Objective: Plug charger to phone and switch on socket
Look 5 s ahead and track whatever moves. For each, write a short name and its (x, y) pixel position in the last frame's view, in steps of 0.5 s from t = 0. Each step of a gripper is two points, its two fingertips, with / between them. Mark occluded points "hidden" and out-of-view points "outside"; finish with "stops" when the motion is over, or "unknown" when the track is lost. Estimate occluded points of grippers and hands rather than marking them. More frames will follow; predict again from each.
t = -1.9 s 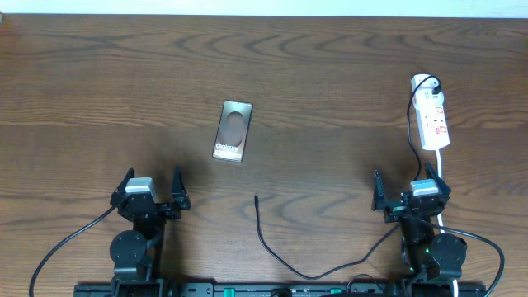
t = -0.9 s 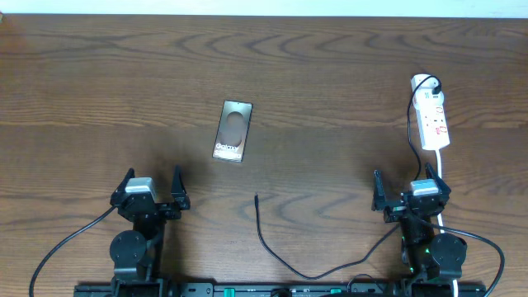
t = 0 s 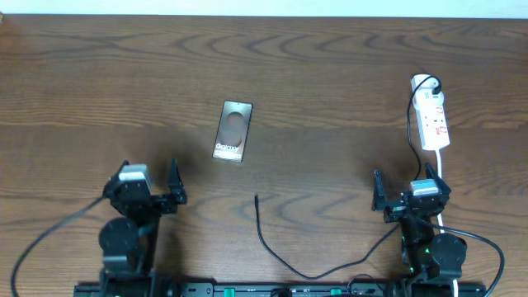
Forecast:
robot's left gripper: (132, 161)/(175, 160) (169, 82)/(207, 85) (178, 91)/(217, 96) (206, 116)/(243, 122) (213, 131)/(248, 135) (215, 127)/(249, 133) stops

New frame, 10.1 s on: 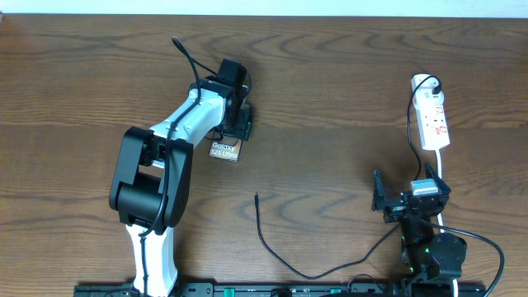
Galaxy smartphone: (229, 130) (229, 139) (229, 134) (230, 132) (229, 138) (230, 139) (232, 139) stops
robot's left gripper: (220, 129)/(244, 135) (218, 134)/(243, 141) (217, 130)/(242, 137) (218, 127)/(243, 134) (218, 135)/(242, 141) (220, 135)/(244, 141) (218, 134)/(246, 141) (218, 134)/(249, 142) stops

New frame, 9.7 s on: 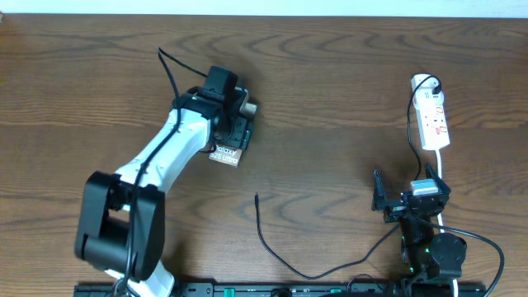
Galaxy smartphone: (233, 132) (256, 130) (247, 104) (236, 89) (236, 91) (237, 92) (237, 92) (237, 92) (237, 91) (237, 88) (244, 88)
robot's left gripper: (221, 131)/(247, 139) (244, 137)/(269, 142) (242, 107)/(258, 98) (229, 99)/(234, 72) (236, 104)/(236, 72) (237, 105)/(235, 71) (236, 104)/(234, 71) (236, 104)/(234, 71) (234, 103)/(232, 70) (234, 102)/(241, 74) (235, 101)/(244, 74)
robot's right gripper: (377, 172)/(423, 165) (377, 172)/(423, 165) (377, 172)/(423, 165) (377, 172)/(423, 165) (377, 172)/(423, 165) (377, 172)/(423, 165) (377, 172)/(423, 165) (377, 172)/(423, 165) (377, 172)/(423, 165) (377, 172)/(423, 165) (386, 160)/(431, 152)

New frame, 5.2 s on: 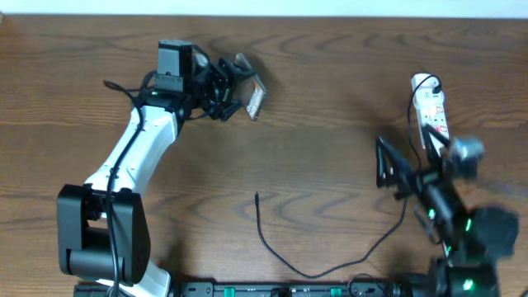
Galaxy smartphone: (250, 86) (265, 87) (284, 85) (303, 89) (319, 92) (324, 92) (329, 92) (326, 75) (289, 74) (281, 73) (281, 73)
robot's left gripper: (243, 98)/(253, 73) (256, 98)/(268, 73) (275, 96)/(288, 72) (296, 102)/(309, 77) (310, 107)/(324, 82) (313, 109)/(327, 84) (312, 109)/(327, 84) (246, 82)/(252, 50) (228, 57)/(229, 26) (262, 62)/(267, 31) (273, 63)/(275, 28)
robot's right gripper: (378, 139)/(420, 127) (324, 108)/(352, 104) (298, 113)/(330, 106) (300, 109)/(332, 107) (304, 107)/(328, 107) (312, 106)/(322, 107) (320, 106)/(320, 106) (342, 84)/(342, 84) (295, 83)/(295, 83) (289, 82)/(289, 83) (289, 82)/(289, 82)

